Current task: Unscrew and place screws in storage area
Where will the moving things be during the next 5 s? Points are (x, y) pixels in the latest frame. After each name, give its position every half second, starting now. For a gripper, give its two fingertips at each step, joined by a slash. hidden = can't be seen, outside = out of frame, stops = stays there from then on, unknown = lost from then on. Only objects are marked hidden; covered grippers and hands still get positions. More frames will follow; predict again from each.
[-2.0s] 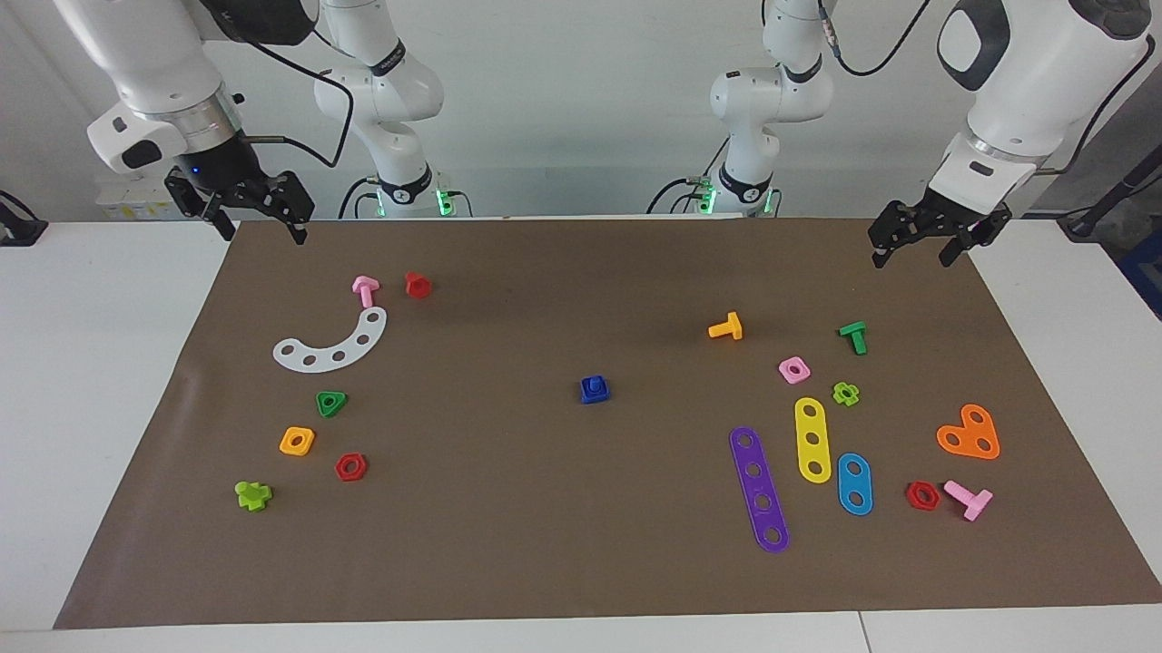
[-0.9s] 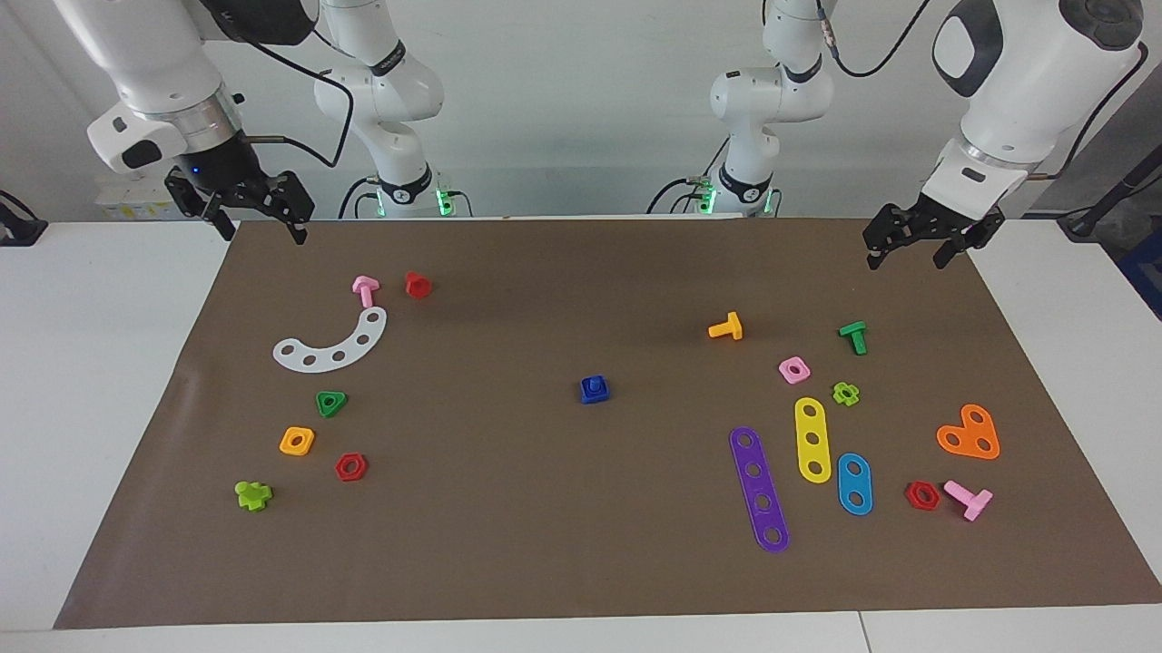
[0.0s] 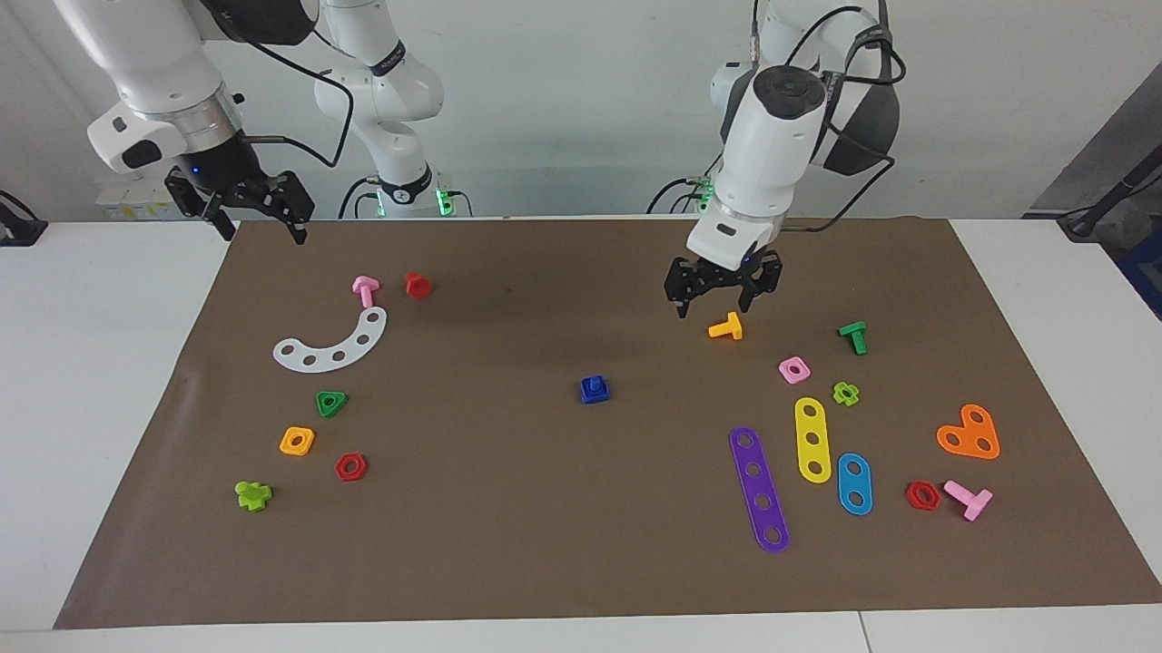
robot's left gripper: (685, 313)/(742, 307) (633, 340)/(688, 334) (590, 374)/(641, 365) (578, 388)/(626, 381) (574, 392)/(619, 385) (573, 395)/(615, 389) (577, 394)/(615, 388) (579, 392)/(614, 386) (579, 389)/(611, 383) stops

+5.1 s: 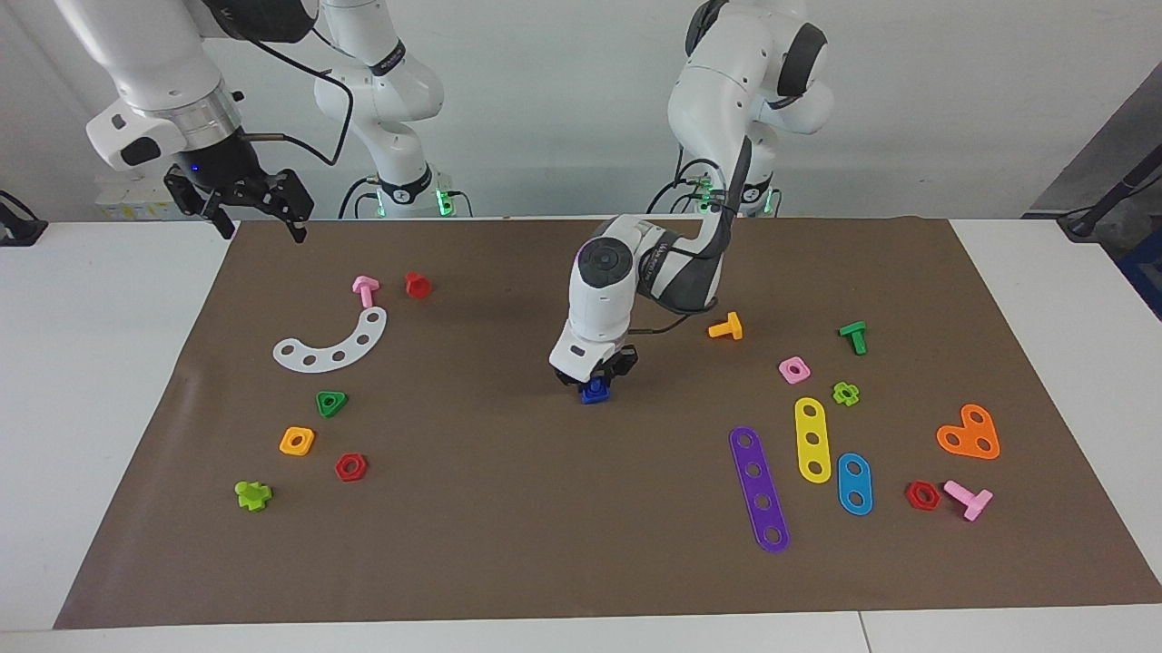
blue square nut: (594, 383) (594, 383) (598, 380) (610, 381) (666, 401) (713, 405) (738, 403) stops
robot's left gripper: (580, 386)/(604, 381) (581, 384)/(605, 380) (583, 381)/(607, 376) (593, 376)/(618, 370) (657, 398)/(683, 394) (720, 391)/(745, 392) (729, 387)/(768, 392) (791, 350)/(846, 354) (873, 287)/(932, 293) (886, 252)/(949, 254) (884, 249)/(946, 249)
robot's right gripper: (231, 234)/(298, 238) (231, 234)/(298, 238) (231, 234)/(298, 238) (230, 234)/(297, 238) (233, 233)/(300, 237) (246, 241)/(316, 240) (272, 243)/(341, 238) (384, 280)/(447, 275) (544, 349)/(600, 348) (580, 383)/(626, 381) (580, 392)/(609, 390)

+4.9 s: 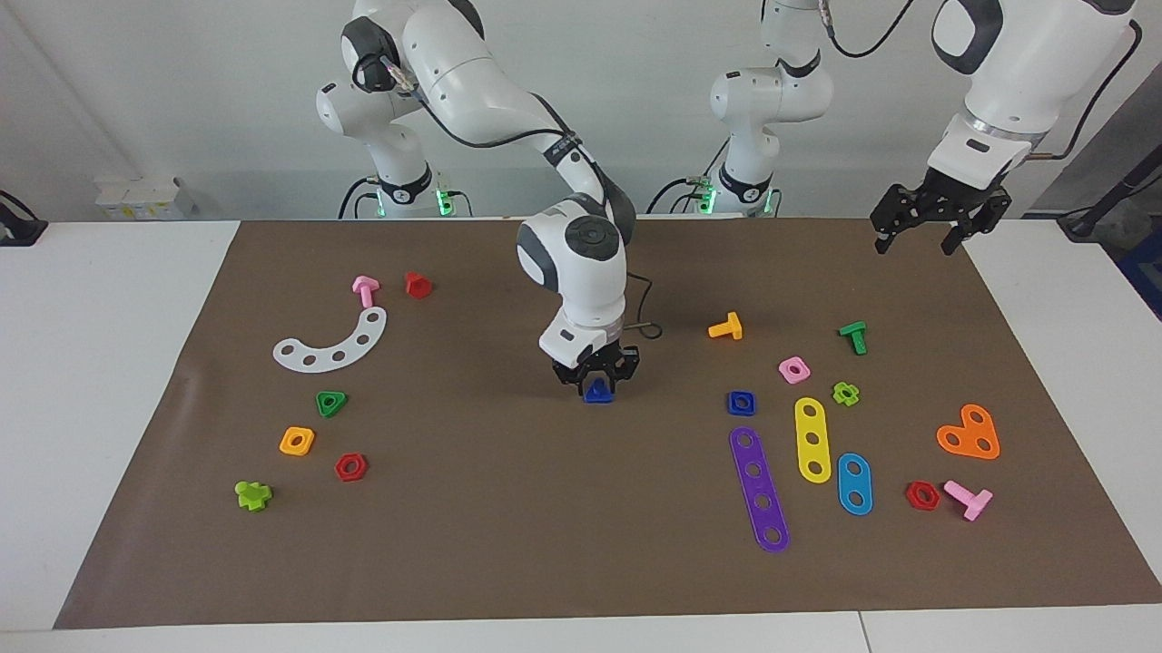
blue triangular-head screw: (597, 392) (597, 392) (597, 392) (597, 390) (530, 388) (413, 392) (378, 406) stops
robot's right gripper: (580, 392)/(610, 390) (584, 393)/(604, 391) (587, 394)/(604, 392) (591, 392)/(602, 392) (506, 388)/(518, 388) (366, 399)/(378, 398) (369, 405)/(380, 406) (354, 405)/(379, 406) (307, 383)/(365, 385) (263, 285)/(325, 290) (238, 228)/(305, 235)

